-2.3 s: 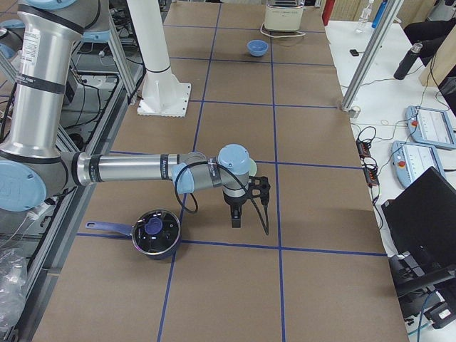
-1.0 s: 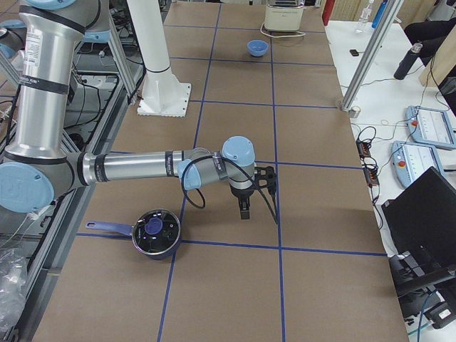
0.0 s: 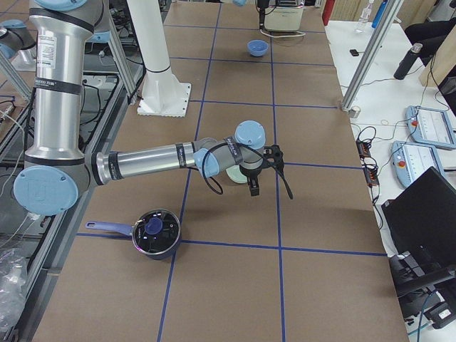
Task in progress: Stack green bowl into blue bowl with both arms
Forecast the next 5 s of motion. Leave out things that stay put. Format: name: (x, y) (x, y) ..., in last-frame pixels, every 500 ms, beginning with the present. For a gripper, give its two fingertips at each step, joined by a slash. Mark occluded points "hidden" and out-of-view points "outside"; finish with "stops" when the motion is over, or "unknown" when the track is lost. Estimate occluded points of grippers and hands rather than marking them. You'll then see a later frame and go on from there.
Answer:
blue bowl: (257, 48) (257, 48) (257, 48) (257, 48) (258, 49) (258, 50) (260, 50) (261, 51) (262, 52) (261, 56) (257, 69)
left gripper: (255, 195)/(254, 192) (252, 195)/(251, 192) (249, 196)/(248, 191) (247, 196)/(244, 191) (247, 192)/(245, 187) (248, 188)/(246, 182) (249, 187)/(247, 182) (249, 186)/(247, 182) (249, 185)/(248, 182) (249, 184)/(248, 181) (250, 180)/(249, 177)
right gripper: (261, 26)/(262, 25) (260, 32)/(261, 31) (260, 39)/(261, 37) (259, 46)/(260, 43) (259, 46)/(259, 44) (259, 46)/(259, 44) (259, 47)/(259, 44) (258, 48)/(258, 46) (258, 49)/(258, 47) (257, 52)/(257, 50) (252, 64)/(252, 62)

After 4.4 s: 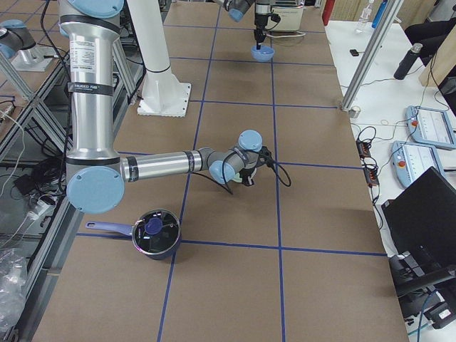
green bowl: (242, 169) (242, 165) (243, 161) (248, 138) (249, 117) (249, 99) (249, 85) (248, 83) (247, 87) (246, 91) (248, 94)
blue bowl: (262, 53) (257, 66) (253, 79) (249, 89) (249, 94) (249, 98) stops
left gripper: (249, 185)/(248, 182) (250, 181)/(249, 178) (251, 177)/(249, 174) (255, 152)/(253, 150) (255, 129)/(254, 127) (253, 110)/(252, 108) (252, 95)/(251, 93) (252, 93)/(251, 91) (251, 96)/(250, 94) (251, 99)/(250, 97) (253, 101)/(251, 98)
right gripper: (258, 50)/(258, 48) (253, 62)/(253, 60) (248, 74)/(248, 72) (246, 84)/(246, 81) (245, 87)/(245, 85) (245, 89)/(245, 86) (246, 86)/(246, 83) (252, 67)/(252, 64) (254, 58)/(254, 56) (255, 53)/(255, 51) (255, 53)/(255, 51)

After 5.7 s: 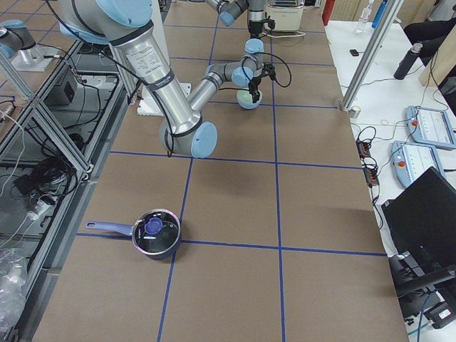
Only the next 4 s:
left gripper: (256, 103)/(254, 100) (266, 110)/(264, 108) (274, 120)/(272, 118) (267, 151)/(266, 149) (253, 184)/(253, 180) (236, 216)/(236, 213) (225, 235)/(226, 231) (222, 238)/(223, 234) (218, 242)/(220, 238)
right gripper: (255, 54)/(255, 52) (255, 49)/(255, 47) (254, 44)/(254, 42) (252, 28)/(252, 27) outside outside outside outside outside

